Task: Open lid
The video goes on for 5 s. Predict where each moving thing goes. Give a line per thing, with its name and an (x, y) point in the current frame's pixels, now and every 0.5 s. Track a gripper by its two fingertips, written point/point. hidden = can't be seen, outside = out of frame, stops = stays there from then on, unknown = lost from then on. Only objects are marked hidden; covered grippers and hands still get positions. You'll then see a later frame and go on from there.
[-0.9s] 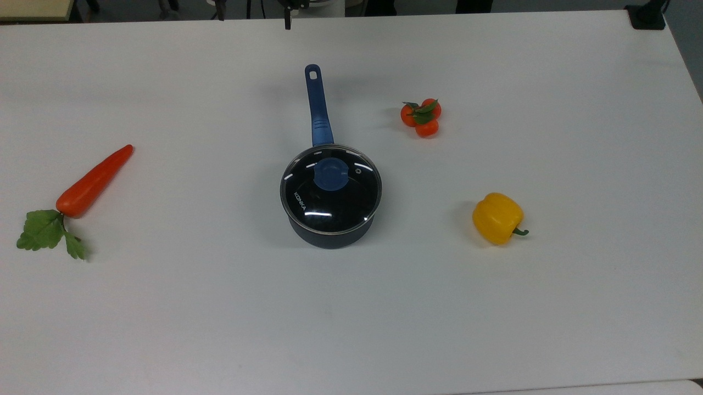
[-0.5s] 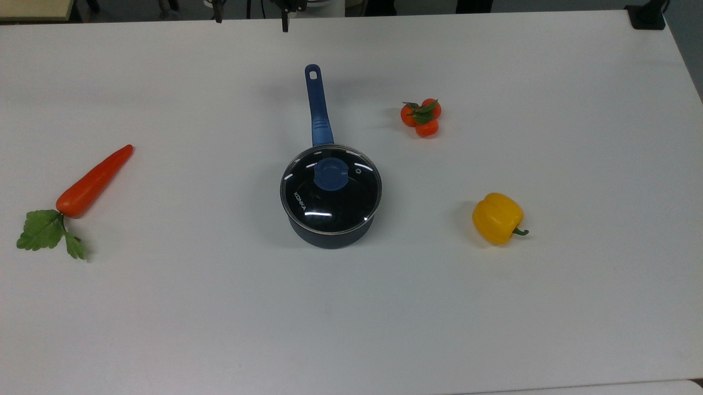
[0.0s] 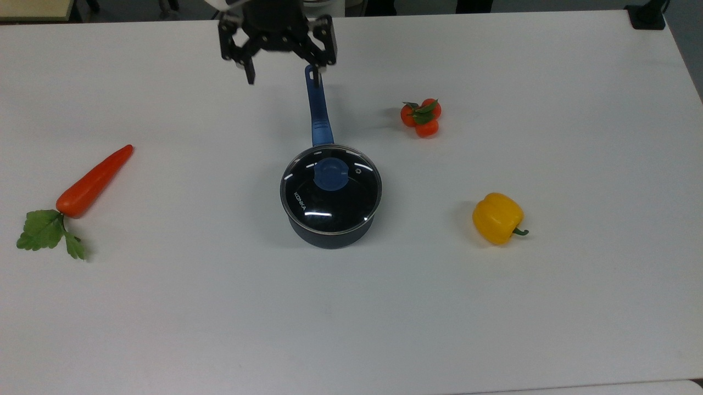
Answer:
glass lid with blue knob: (331, 189) (331, 189) (331, 189) (331, 189) (331, 189) (331, 189) (330, 189) (329, 189) (329, 188) (303, 161) (218, 138)
gripper: (251, 76)/(310, 79) (291, 138)/(347, 137) (299, 169)/(352, 167) (301, 171)/(349, 169) (303, 171)/(349, 171) (304, 173)/(350, 174) (308, 176)/(348, 177) (308, 177)/(348, 177) (313, 177)/(347, 177) (291, 146)/(328, 148) (189, 120)/(224, 125)

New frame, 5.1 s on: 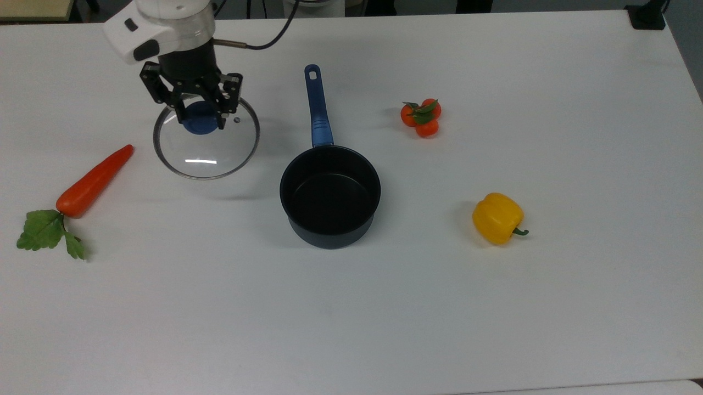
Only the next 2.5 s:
glass lid with blue knob: (207, 135) (214, 152) (220, 157) stops
gripper: (185, 120)/(219, 125) (196, 139)/(227, 143) (203, 144)/(233, 148) (194, 139)/(241, 145) (200, 115)/(253, 120) (249, 35)/(308, 39)

